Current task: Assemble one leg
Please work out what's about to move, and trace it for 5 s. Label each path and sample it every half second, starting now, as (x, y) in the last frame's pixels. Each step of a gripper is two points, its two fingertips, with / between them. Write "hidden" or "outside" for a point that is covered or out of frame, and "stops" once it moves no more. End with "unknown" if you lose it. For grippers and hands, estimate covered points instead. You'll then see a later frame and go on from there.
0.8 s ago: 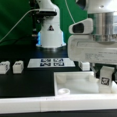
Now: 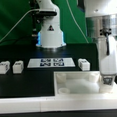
gripper: (107, 77)/(108, 82) (102, 76)/outside (97, 79)/outside (100, 80)/outside (101, 80)/(112, 82) (105, 79)/(110, 83) (106, 80)/(106, 84) (106, 77)/(106, 87) (109, 69)/(113, 77) (112, 67)/(116, 74) (112, 67)/(116, 75)

